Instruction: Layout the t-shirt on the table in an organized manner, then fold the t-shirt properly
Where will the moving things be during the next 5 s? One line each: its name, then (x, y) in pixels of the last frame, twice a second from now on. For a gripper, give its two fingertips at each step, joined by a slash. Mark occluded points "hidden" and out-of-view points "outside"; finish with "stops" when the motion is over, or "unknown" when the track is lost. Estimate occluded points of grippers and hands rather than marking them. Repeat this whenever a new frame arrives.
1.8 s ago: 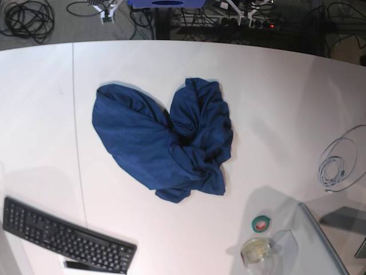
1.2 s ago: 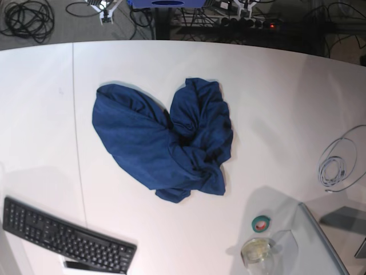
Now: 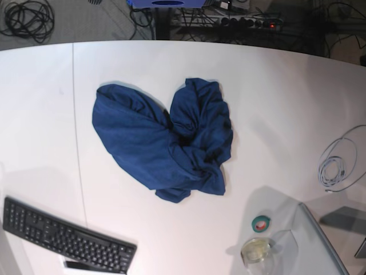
robot's left gripper: outside (278, 13)/(278, 13) (277, 58)/(276, 58) (251, 88)/(251, 88) (268, 108)/(253, 108) (270, 105)/(254, 105) (269, 96)/(254, 95) (271, 91)/(255, 89) (296, 81)/(270, 80) (296, 81)/(269, 81) (293, 84)/(266, 85)
robot's right gripper: outside (92, 8)/(91, 7) (86, 67)/(86, 67) (156, 108)/(137, 115) (167, 127)/(140, 137) (166, 118)/(139, 128) (165, 97)/(139, 107) (165, 99)/(139, 109) (158, 118)/(135, 128) (150, 123)/(130, 132) (142, 124)/(142, 124)

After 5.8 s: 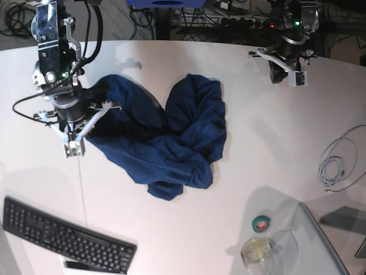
dark blue t-shirt: (160, 135) (158, 136) (157, 130) (160, 128) (164, 128) (159, 132) (144, 139) (136, 141) (140, 138) (145, 135) (146, 133)
robot's left gripper: (273, 80)/(273, 80) (195, 112)/(195, 112) (231, 111)/(231, 111) (259, 126)/(258, 126) (283, 116)/(283, 116) (288, 109)/(287, 109) (243, 121)/(243, 121) (230, 158)/(194, 153) (223, 119)/(206, 116) (221, 111)/(208, 108) (225, 106)/(212, 102)
robot's right gripper: (88, 138)/(87, 138) (84, 143)/(83, 143) (59, 144)/(58, 144) (85, 142)/(64, 146) (115, 137)/(96, 144) (99, 159)/(98, 160) (54, 212)/(53, 212) (57, 187)/(56, 187) (57, 161)/(36, 159) (146, 150)/(122, 162) (138, 153)/(127, 158)

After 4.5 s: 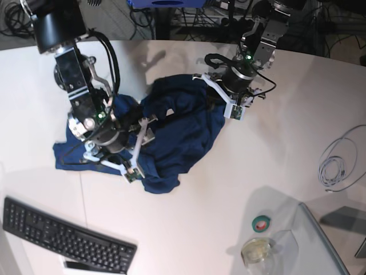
dark blue t-shirt: (145, 135) (146, 133) (147, 132) (147, 130) (149, 128) (153, 128) (154, 129) (159, 140) (171, 173) (174, 199) (174, 173)
robot's left gripper: (221, 111)/(208, 108) (225, 106)/(212, 102) (225, 103)/(212, 99) (224, 102)/(223, 101) (251, 117)/(223, 111) (208, 172)/(180, 159) (174, 166)/(159, 158) (174, 176)/(172, 175) (214, 247)/(212, 246) outside (153, 128)/(151, 126)
robot's right gripper: (146, 150)/(122, 162) (138, 153)/(127, 158) (133, 160)/(132, 160) (99, 184)/(98, 184) (91, 189)/(91, 189) (93, 187)/(93, 187) (93, 179)/(93, 179) (93, 171)/(92, 171) (100, 240)/(100, 240) outside (57, 147)/(56, 147)

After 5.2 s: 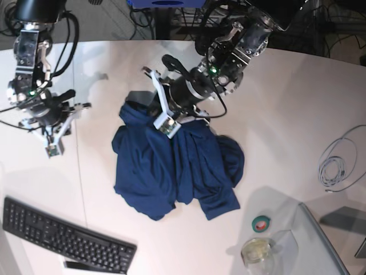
dark blue t-shirt: (174, 162) (173, 154) stops
robot's left gripper: (152, 113)/(151, 112) (161, 114)/(129, 93) (211, 130)/(171, 123) (249, 103)/(212, 99) (272, 102)/(235, 93) (271, 128)/(233, 119) (275, 118)/(238, 109) (270, 111)/(234, 102) (269, 101)/(233, 91) (268, 98)/(233, 88) (263, 86)/(244, 82)
robot's right gripper: (67, 136)/(67, 136) (74, 122)/(73, 122) (72, 118)/(71, 118) (101, 128)/(101, 129) (19, 152)/(19, 152) (102, 179)/(101, 179) (96, 158)/(96, 158) (95, 126)/(95, 126) (116, 114)/(103, 121) (114, 114)/(100, 121) (115, 118)/(102, 124)

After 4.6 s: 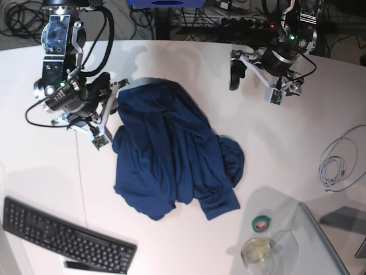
robot's left gripper: (269, 97)/(233, 87) (256, 86)/(251, 84) (255, 91)/(252, 90) (254, 89)/(253, 88) (254, 88)/(253, 88) (252, 90)/(252, 90) (252, 105)/(251, 105) (254, 105)/(253, 105) (253, 105)/(253, 105) (252, 106)/(252, 106) (237, 113)/(237, 113)
robot's right gripper: (114, 114)/(100, 121) (116, 118)/(102, 124) (115, 119)/(102, 126) (117, 119)/(104, 125) (125, 112)/(112, 117) (125, 111)/(112, 117) (124, 110)/(111, 116) (124, 118)/(111, 124) (124, 118)/(111, 124) (137, 118)/(124, 123) (138, 117)/(124, 123)

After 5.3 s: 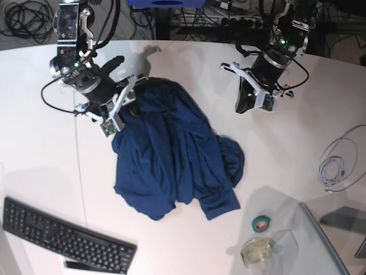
robot's left gripper: (240, 109)/(239, 109) (240, 107)/(240, 107) (240, 107)/(240, 107) (240, 107)/(240, 107) (241, 107)/(241, 107) (242, 107)/(241, 107) (242, 107)/(242, 107) (258, 102)/(258, 102) (257, 105)/(257, 105) stops
robot's right gripper: (138, 118)/(124, 123) (138, 118)/(124, 124) (138, 118)/(124, 124) (138, 118)/(124, 124) (138, 118)/(124, 124) (138, 118)/(124, 124) (117, 140)/(103, 142) (115, 153)/(102, 153) (116, 153)/(104, 151) (108, 142)/(108, 142) (77, 160)/(76, 159)

